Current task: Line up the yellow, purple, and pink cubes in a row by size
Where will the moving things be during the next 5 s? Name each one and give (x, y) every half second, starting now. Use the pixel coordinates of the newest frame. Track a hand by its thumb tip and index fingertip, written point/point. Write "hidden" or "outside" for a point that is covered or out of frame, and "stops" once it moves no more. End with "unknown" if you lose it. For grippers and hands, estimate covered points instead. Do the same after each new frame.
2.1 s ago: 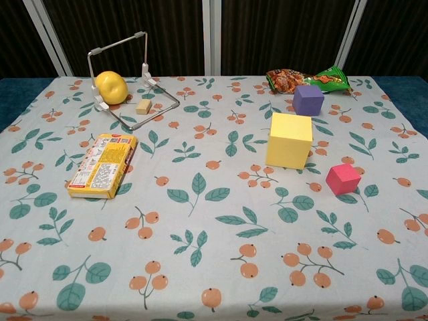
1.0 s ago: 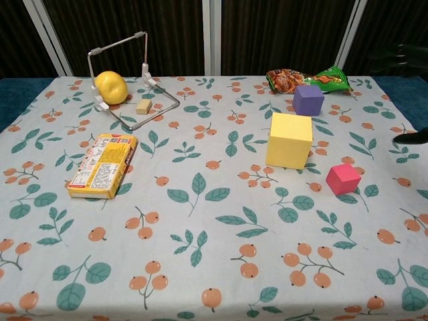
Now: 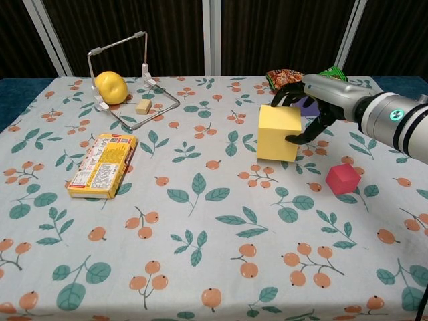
yellow cube: (279, 132) (223, 125) (226, 136) stops
purple cube: (308, 100) hidden (308, 100) (308, 100) (308, 100) (308, 100) (302, 99) (284, 108) (285, 124) (271, 132) (263, 137)
silver and black robot hand: (286, 138)/(272, 106) (231, 130)/(217, 98) (244, 140)/(227, 80) (314, 86)/(299, 41) (316, 99)/(301, 60) (312, 109)/(297, 85) (303, 105)/(293, 82) (287, 115)/(273, 91) (289, 132)/(275, 106) (273, 139)/(259, 111) (270, 143)/(252, 104)

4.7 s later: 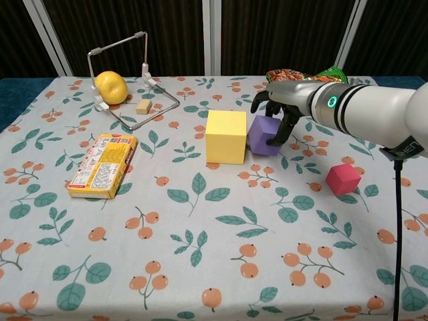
pink cube: (343, 179) (343, 179) (343, 179) (343, 179) (343, 179) (343, 179) (333, 151) (299, 137) (286, 141) (282, 146) (282, 146)
silver and black robot hand: (267, 142)/(252, 112) (271, 143)/(252, 98) (282, 143)/(261, 88) (332, 152)/(304, 104) (358, 186)/(330, 151) (350, 189)/(332, 165) (335, 160)/(324, 139) (299, 145)/(293, 125) (285, 148)/(280, 128) (283, 153)/(277, 132) (301, 143)/(290, 114)

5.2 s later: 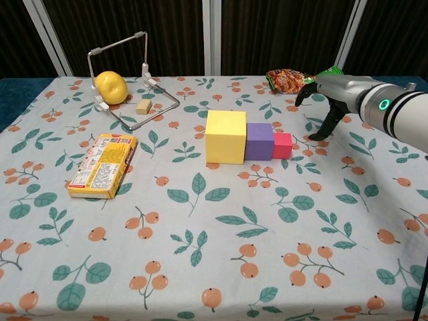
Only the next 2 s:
yellow cube: (226, 136) (226, 136) (214, 136) stops
purple cube: (259, 141) (259, 141) (247, 140) stops
pink cube: (282, 146) (282, 146) (269, 144) stops
silver and black robot hand: (309, 138)/(296, 106) (293, 145)/(281, 114) (287, 140)/(276, 109) (293, 137)/(283, 105) outside

